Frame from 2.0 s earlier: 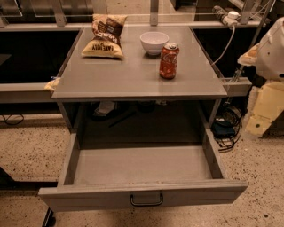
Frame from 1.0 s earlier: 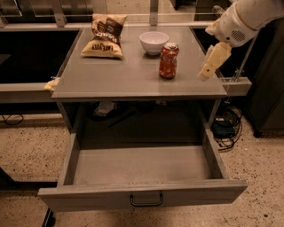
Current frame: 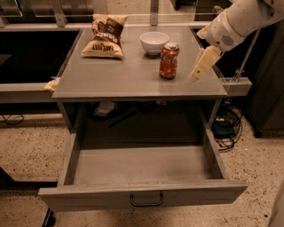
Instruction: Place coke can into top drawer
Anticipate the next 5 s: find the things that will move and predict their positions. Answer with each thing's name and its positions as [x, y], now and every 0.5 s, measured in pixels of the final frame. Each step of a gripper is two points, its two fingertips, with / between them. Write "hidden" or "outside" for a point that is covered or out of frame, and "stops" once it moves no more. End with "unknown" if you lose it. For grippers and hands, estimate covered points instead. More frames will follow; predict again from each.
red coke can: [169, 61] [169, 61] [169, 61] [169, 61] [169, 61] [168, 60] [167, 58] [172, 57] [176, 57] [184, 61] [198, 71]
robot gripper with yellow fingers: [192, 80]/[193, 70] [185, 78]/[187, 68] [178, 77]/[181, 66] [172, 77]/[176, 64] [166, 78]/[169, 60] [163, 74]/[166, 60] [163, 70]/[165, 61] [168, 71]/[169, 61] [173, 71]/[174, 61] [181, 75]/[181, 64] [195, 87]/[194, 74]

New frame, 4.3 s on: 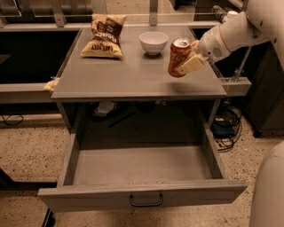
red coke can: [179, 57] [193, 67] [207, 78] [204, 81] [201, 95] [198, 115] [194, 134] [189, 143] [179, 151] [172, 155] [170, 154]
robot gripper with yellow fingers: [177, 71]/[177, 61] [191, 83]/[190, 70] [205, 94]/[203, 80] [202, 97]/[201, 82] [199, 110]/[198, 96] [197, 129]/[195, 115] [194, 147]/[193, 133] [188, 156]/[186, 142] [179, 164]/[177, 149] [172, 168]/[170, 152] [170, 166]/[169, 150]

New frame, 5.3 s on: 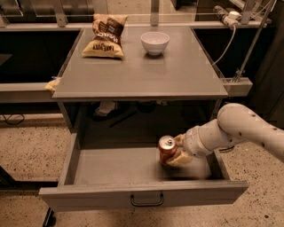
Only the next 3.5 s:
robot gripper with yellow fingers: [167, 163]/[166, 147] [166, 163]/[166, 148] [166, 163]/[165, 148] [165, 163]/[165, 148] [165, 163]/[165, 148] [165, 164]/[165, 148] [166, 167]/[166, 146] [174, 179]/[173, 133]

